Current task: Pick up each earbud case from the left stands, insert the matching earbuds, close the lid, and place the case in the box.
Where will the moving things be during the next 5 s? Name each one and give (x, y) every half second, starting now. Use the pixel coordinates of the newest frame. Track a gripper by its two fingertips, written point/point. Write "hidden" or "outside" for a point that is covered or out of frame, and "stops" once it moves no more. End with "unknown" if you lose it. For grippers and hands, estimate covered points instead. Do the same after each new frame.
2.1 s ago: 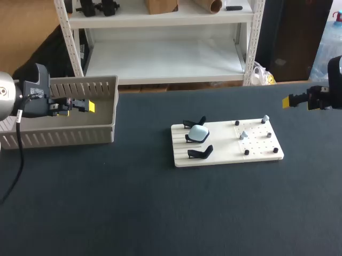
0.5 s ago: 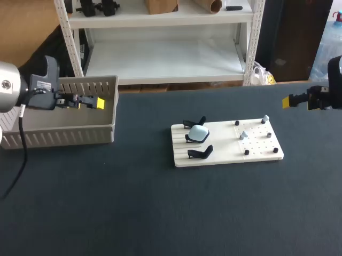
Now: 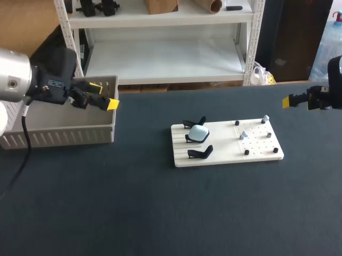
robot's left gripper: (101, 91)/(116, 104) (122, 88)/(126, 110) (148, 99)/(147, 121) (168, 113)/(166, 134) (179, 122)/(179, 135) (184, 127)/(184, 141) (191, 129)/(190, 140) (193, 129)/(192, 139) (194, 129)/(194, 139) (196, 130)/(196, 139) (197, 130)/(197, 139)

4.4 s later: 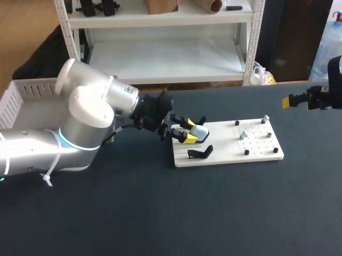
light blue earbud case: (198, 133) (198, 131) (198, 130) (196, 118) (193, 110) (193, 113) (196, 116) (199, 117) stops
robot's left gripper: (196, 130)/(196, 139) (197, 130)/(197, 139) (197, 131)/(197, 136) (196, 119)/(195, 125) (193, 111)/(193, 116) (193, 111)/(193, 117) (196, 118)/(196, 124) (200, 117)/(200, 123) stops
robot's right gripper: (285, 105)/(308, 107) (285, 105)/(308, 107) (285, 105)/(308, 107) (285, 105)/(308, 107) (285, 105)/(308, 107) (285, 105)/(308, 107) (278, 112)/(301, 111) (259, 133)/(281, 126) (242, 137)/(265, 128) (223, 131)/(247, 123) (208, 127)/(233, 119)

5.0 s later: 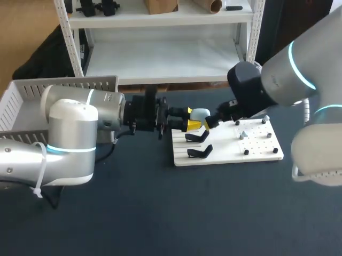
robot's right gripper: (208, 127)/(233, 119) (204, 124)/(230, 117) (204, 121)/(230, 115) (204, 117)/(230, 111) (214, 106)/(240, 100) (251, 115)/(280, 106) (262, 123)/(288, 115) (267, 121)/(281, 115) (263, 121)/(276, 115) (264, 122)/(275, 117) (264, 122)/(274, 118)

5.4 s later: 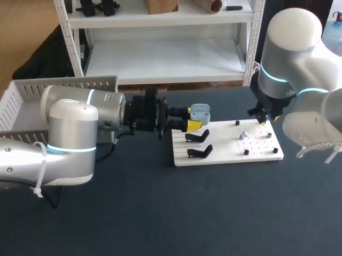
light blue earbud: (266, 118) (266, 118) (267, 117) (255, 117) (243, 117) (236, 117) (225, 116) (212, 112) (208, 110) stops
robot's right gripper: (264, 123)/(273, 119) (266, 122)/(271, 120) (265, 119)/(270, 117) (263, 118)/(268, 115) (246, 118)/(252, 116) (233, 119)/(239, 116) (222, 118)/(229, 117) (211, 115)/(218, 116) (209, 113)/(216, 114) (212, 110)/(218, 111) (207, 111)/(213, 112)

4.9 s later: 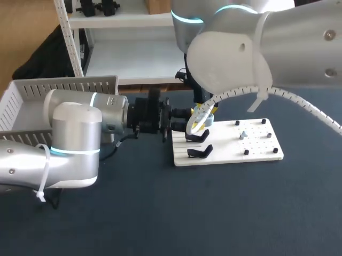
robot's right gripper: (207, 110)/(213, 112) (208, 114)/(214, 115) (207, 113)/(213, 114) (209, 113)/(214, 114) (208, 114)/(214, 115) (207, 114)/(213, 115) (207, 103)/(220, 107) (235, 101)/(252, 106) (244, 119)/(272, 125) (247, 130)/(263, 135) (239, 132)/(254, 138)

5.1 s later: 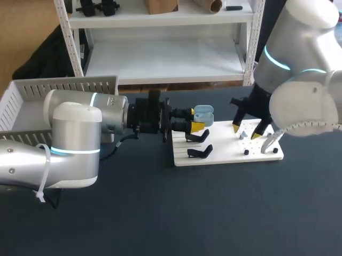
light blue earbud: (244, 134) (244, 134) (244, 134) (244, 134) (244, 134) (244, 134) (247, 128) (251, 116) (238, 105) (212, 105) (200, 109)
robot's right gripper: (238, 132)/(253, 137) (239, 132)/(251, 137) (242, 133)/(252, 137) (241, 133)/(251, 137) (242, 134)/(250, 138) (243, 134)/(248, 137) (245, 128)/(250, 130) (252, 116)/(258, 118) (237, 104)/(244, 105) (209, 105)/(215, 106) (197, 108)/(203, 108)

